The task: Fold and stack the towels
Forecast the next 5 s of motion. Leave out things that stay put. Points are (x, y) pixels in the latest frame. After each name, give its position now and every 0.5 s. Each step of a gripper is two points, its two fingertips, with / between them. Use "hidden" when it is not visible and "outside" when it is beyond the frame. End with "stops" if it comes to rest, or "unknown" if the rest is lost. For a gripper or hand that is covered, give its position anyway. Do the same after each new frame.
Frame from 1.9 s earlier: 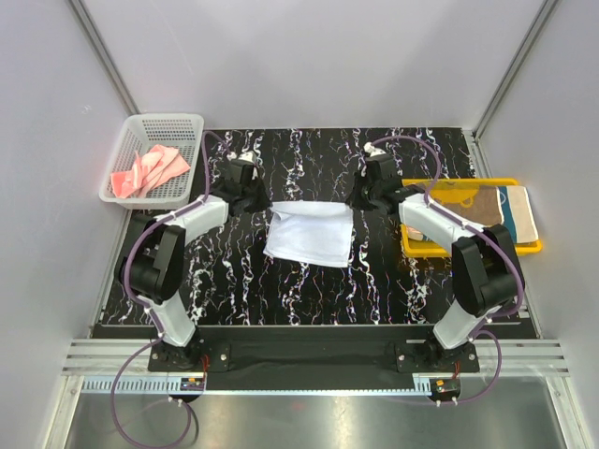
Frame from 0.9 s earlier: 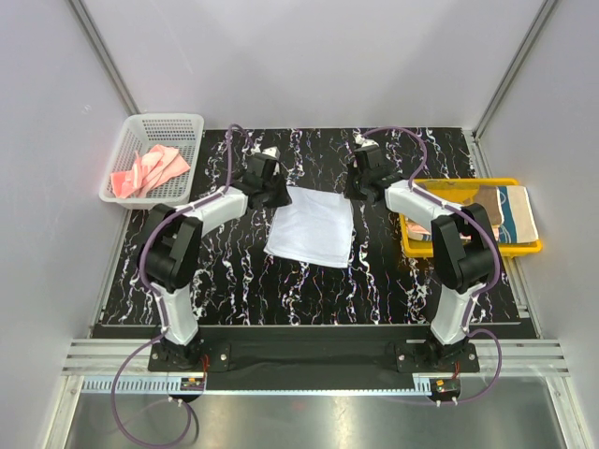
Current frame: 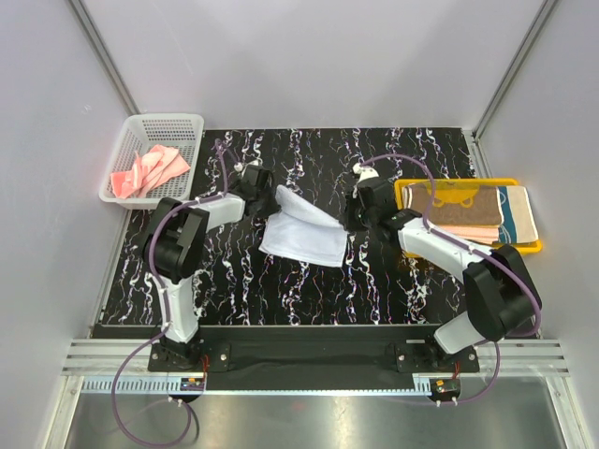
white towel: (303, 233) (300, 236) (300, 236) (300, 239) (300, 241) (302, 241) (303, 241) (303, 242) (302, 244) stops
robot's left gripper: (277, 210)/(278, 209) (267, 204)/(269, 202) (267, 230)/(267, 230) (269, 230)/(269, 230) (269, 230)/(269, 230) (270, 228)/(270, 228) (271, 226)/(271, 226) (271, 226)/(271, 226) (266, 222)/(269, 220) (250, 210)/(258, 204) (263, 225)/(272, 221)
robot's right gripper: (341, 220)/(341, 220) (341, 226)/(341, 226) (332, 232)/(332, 232) (337, 248)/(337, 248) (333, 257)/(339, 256) (311, 204)/(321, 202) (304, 210)/(315, 210) (307, 211)/(308, 211) (294, 216)/(295, 215) (283, 240)/(292, 238) (323, 248)/(334, 248)

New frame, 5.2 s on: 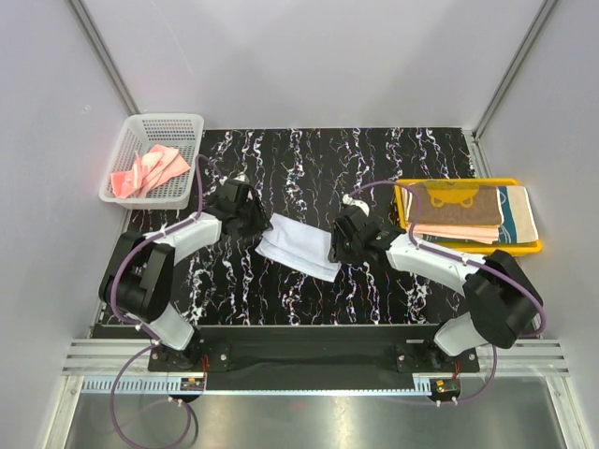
robot's left gripper: (262, 230)/(271, 227) (263, 238)/(266, 237) (271, 243)/(271, 243) (270, 245)/(274, 243) (271, 245)/(274, 244) (272, 243)/(273, 243) (274, 237)/(274, 237) (274, 229)/(274, 229) (271, 236)/(271, 236) (270, 250)/(270, 250) (264, 246)/(272, 245)
robot's right gripper: (330, 257)/(342, 257) (334, 265)/(346, 266) (347, 246)/(358, 247) (347, 250)/(357, 252) (344, 256)/(353, 258) (346, 258)/(349, 259) (348, 257)/(348, 257) (350, 249)/(350, 249) (343, 257)/(343, 257) (347, 272)/(347, 272) (347, 264)/(362, 267)

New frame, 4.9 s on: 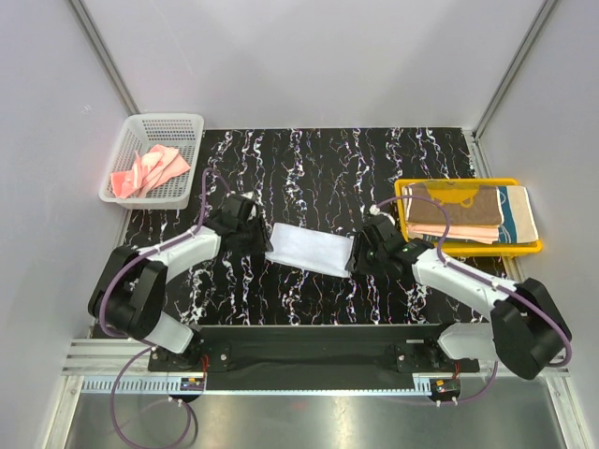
white towel: (310, 250) (310, 250) (311, 250) (314, 251) (335, 245) (376, 219) (391, 204) (396, 193) (401, 183) (416, 181) (431, 193)
robot's left gripper: (265, 250)/(272, 248) (271, 234)/(279, 233) (274, 237)/(281, 236) (273, 234)/(280, 234) (270, 238)/(278, 238) (271, 241)/(278, 242) (272, 242)/(278, 243) (272, 243)/(279, 244) stops
robot's right gripper: (347, 268)/(360, 270) (343, 258)/(364, 262) (338, 252)/(354, 255) (346, 256)/(346, 256) (367, 238)/(367, 238) (404, 200)/(404, 200) (410, 171)/(410, 171) (413, 162)/(413, 162) (419, 157)/(419, 157) (437, 159)/(437, 159) (465, 181)/(465, 181)

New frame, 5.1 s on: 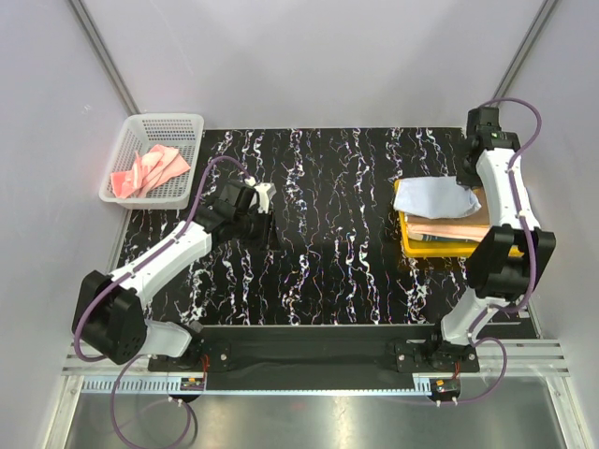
white towel: (435, 197) (442, 198) (449, 198) stops
robot's left gripper: (274, 247)/(280, 248) (274, 248)/(280, 249) (273, 250)/(280, 251) (273, 250)/(280, 251) (271, 248)/(278, 249) (219, 179)/(232, 173) (155, 183)/(167, 171) (138, 182)/(151, 170) (126, 177)/(141, 164) (124, 179)/(139, 167) (127, 183)/(143, 174)
robot's right gripper: (469, 188)/(469, 188) (479, 191)/(479, 191) (475, 192)/(499, 198) (457, 192)/(477, 202) (459, 205)/(479, 218) (396, 173)/(426, 184) (358, 179)/(387, 184) (349, 182)/(378, 187) (348, 186)/(376, 191) (344, 191)/(372, 195) (342, 192)/(369, 196)

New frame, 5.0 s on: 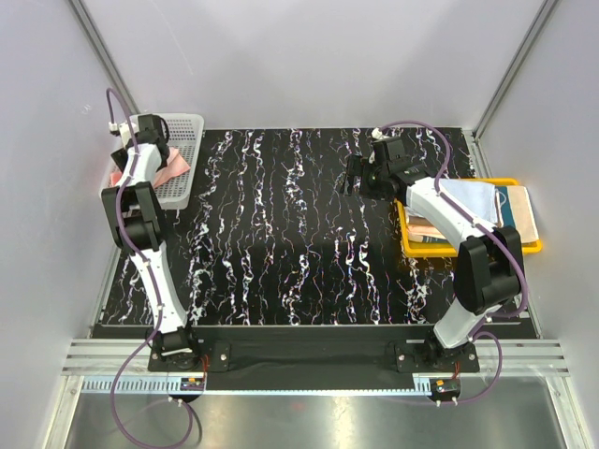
pink rabbit towel: (151, 172) (151, 172) (153, 171) (170, 162) (197, 144) (252, 146) (298, 178) (282, 195) (276, 199) stops
robot's left gripper: (128, 184)/(143, 175) (131, 185)/(132, 184) (143, 184)/(143, 184) (164, 152)/(164, 152) (198, 95)/(198, 95) (248, 78)/(248, 78) (267, 91)/(267, 91) (247, 178)/(256, 173) (231, 205)/(242, 200) (227, 252)/(240, 248) (239, 251)/(239, 251)
robot's right gripper: (342, 192)/(369, 196) (341, 192)/(368, 196) (340, 192)/(367, 196) (339, 191)/(366, 195) (338, 183)/(365, 187) (336, 170)/(364, 173) (329, 160)/(358, 161) (327, 191)/(354, 194) (306, 234)/(330, 233) (308, 251)/(322, 251) (317, 252)/(319, 252)

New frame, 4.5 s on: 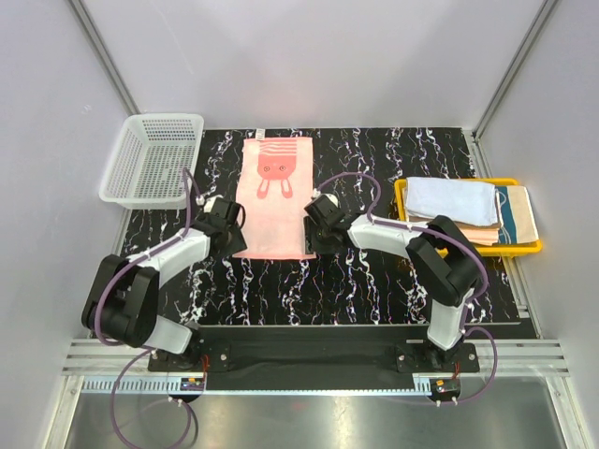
pink rabbit towel: (276, 199) (276, 199) (282, 215) (285, 230) (285, 234) stops
robot's left gripper: (227, 252)/(240, 248) (239, 251)/(239, 251) (260, 267)/(260, 267) (254, 294)/(254, 294) (242, 230)/(256, 225) (237, 167)/(249, 163) (227, 175)/(240, 171) (236, 176)/(243, 175) (246, 174)/(246, 174) (251, 173)/(251, 173) (256, 173)/(256, 173)
robot's right gripper: (308, 251)/(322, 251) (317, 252)/(319, 252) (335, 272)/(335, 272) (330, 301)/(337, 300) (312, 178)/(322, 178) (316, 155)/(328, 155) (298, 164)/(311, 161) (302, 166)/(314, 162) (302, 166)/(314, 162) (305, 169)/(314, 166) (309, 171)/(313, 170)

